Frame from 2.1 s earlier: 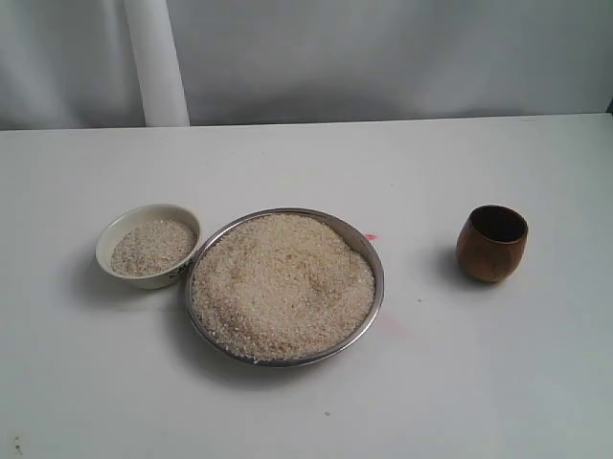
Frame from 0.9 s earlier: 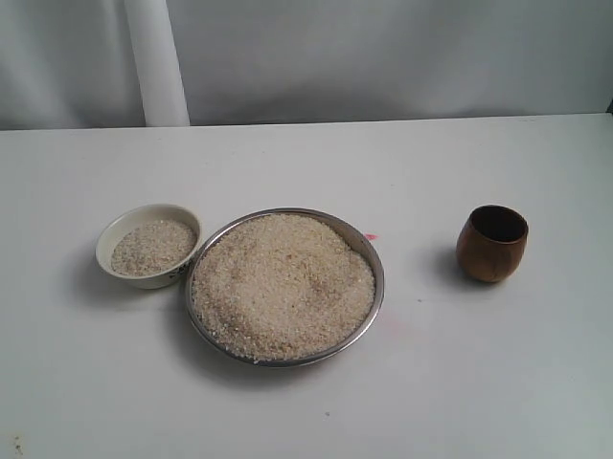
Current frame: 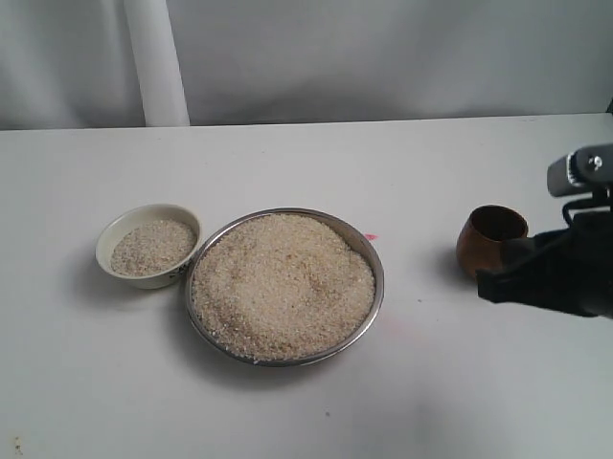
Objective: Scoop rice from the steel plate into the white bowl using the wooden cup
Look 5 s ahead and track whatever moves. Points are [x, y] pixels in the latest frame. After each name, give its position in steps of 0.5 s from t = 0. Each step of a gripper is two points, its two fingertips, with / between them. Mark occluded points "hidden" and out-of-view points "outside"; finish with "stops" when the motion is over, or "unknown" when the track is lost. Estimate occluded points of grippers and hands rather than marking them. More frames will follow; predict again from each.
wooden cup: [491, 244] [491, 244] [491, 244] [491, 244] [491, 244] [491, 244] [491, 244] [497, 244] [502, 243] [500, 237] [470, 208]
robot's right gripper: [514, 243]/[514, 243] [490, 301]/[490, 301] [497, 288]/[497, 288] [453, 294]/[541, 282] [454, 280]/[540, 274] [453, 263]/[537, 263] [442, 240]/[524, 240] [461, 238]/[544, 238] [466, 241]/[535, 240] [464, 245]/[526, 242] [440, 235]/[492, 203]

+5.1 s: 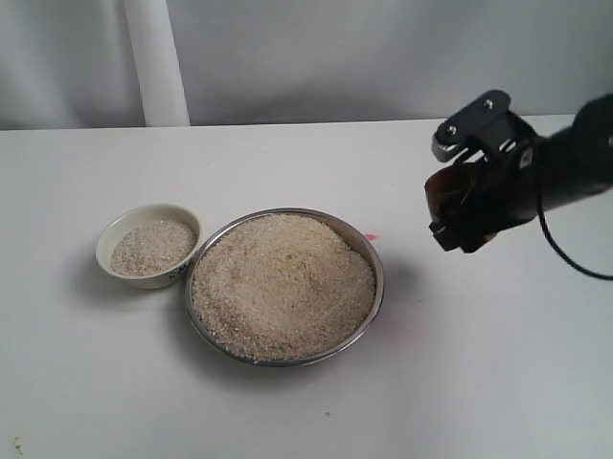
wooden cup: [464, 202] [445, 159] [377, 196] [339, 228] [323, 232] [315, 239] [298, 255] [283, 269] [273, 271] stops
robot's right gripper: [445, 228]/[492, 189] [447, 174]/[466, 109] [390, 228]/[373, 165] [367, 246]/[338, 191] [347, 233]/[320, 181] [345, 234]/[318, 183] [326, 250]/[297, 199] [310, 266]/[279, 215] [296, 280]/[268, 226] [289, 291]/[263, 235] [282, 300]/[274, 241]

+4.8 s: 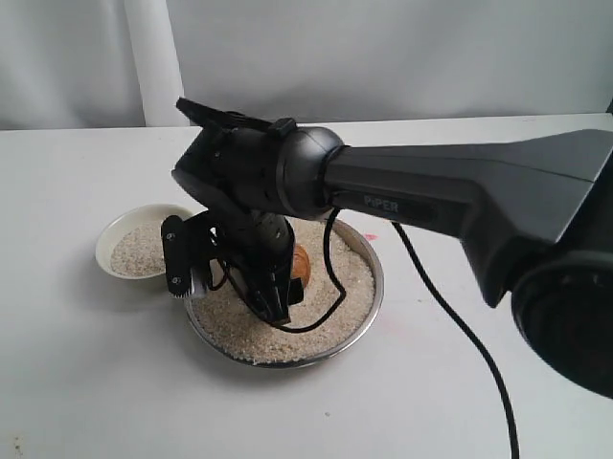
wooden cup: [271, 271] [273, 270] [281, 267] [279, 246] [201, 185] [166, 160] [165, 168] [166, 175] [170, 164] [164, 165] [159, 165]
robot's right gripper: [285, 298]/[271, 239] [276, 300]/[276, 241] [280, 295]/[290, 238] [282, 277]/[296, 217] [207, 183]/[211, 116] [178, 173]/[168, 107] [175, 161]/[150, 98] [182, 175]/[151, 115] [191, 175]/[159, 116] [184, 176]/[148, 118] [186, 172]/[133, 125]

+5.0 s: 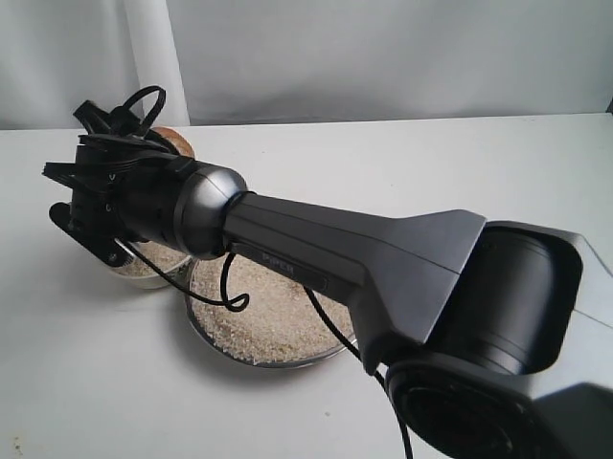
wooden cup: [159, 165] [154, 163] [137, 153] [137, 144] [151, 136] [163, 80] [214, 94] [230, 107] [247, 120] [296, 175] [341, 229]
robot's right gripper: [186, 172]/[133, 125] [183, 165]/[123, 126] [166, 149]/[100, 114] [164, 132]/[94, 102] [174, 151]/[148, 83] [154, 75]/outside [221, 136]/[260, 67] [248, 182]/[281, 114] [247, 168]/[281, 98] [320, 217]/[329, 141] [358, 243]/[328, 181]

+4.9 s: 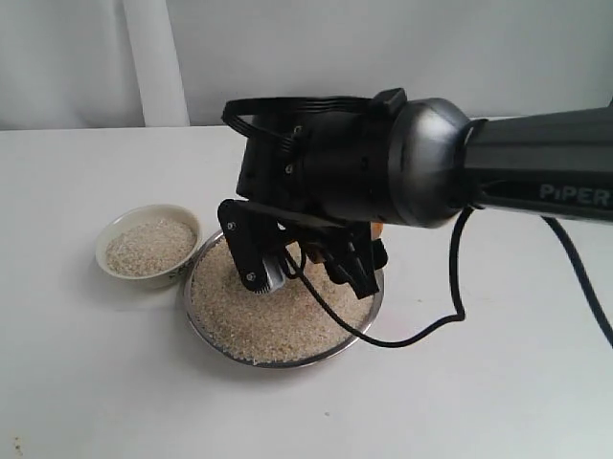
wooden cup: [342, 227] [338, 239] [335, 249] [325, 262] [311, 279] [298, 295] [280, 301] [267, 302] [264, 299] [268, 291] [266, 273]
robot's right gripper: [361, 246]/[333, 181] [360, 247]/[325, 193] [350, 244]/[312, 194] [350, 258]/[311, 210] [327, 278]/[284, 232] [313, 292]/[267, 246] [300, 299]/[256, 250] [281, 308]/[241, 254] [280, 319]/[253, 258] [264, 321]/[261, 256] [267, 302]/[277, 238]

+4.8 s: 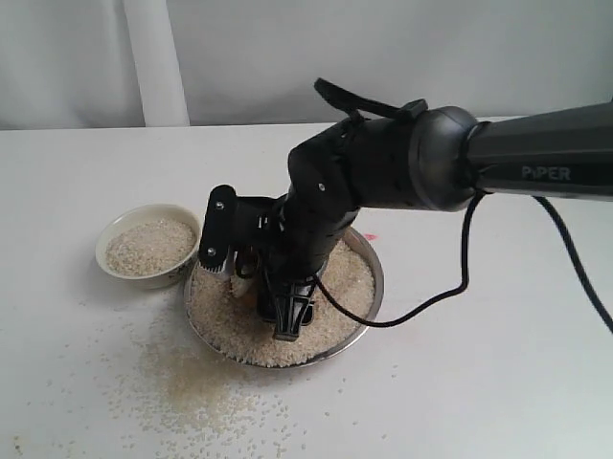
wooden cup: [274, 284] [255, 258] [237, 231] [215, 215] [193, 201] [170, 187] [170, 181] [171, 168] [166, 160] [155, 160] [144, 163]
robot's right gripper: [275, 313]/[281, 249] [240, 270]/[258, 206] [226, 254]/[249, 191] [220, 225]/[235, 162] [182, 191]/[175, 126] [176, 179]/[143, 121] [198, 183]/[161, 128] [196, 174]/[154, 122] [194, 163]/[138, 123] [185, 158]/[122, 128] [179, 157]/[111, 135]

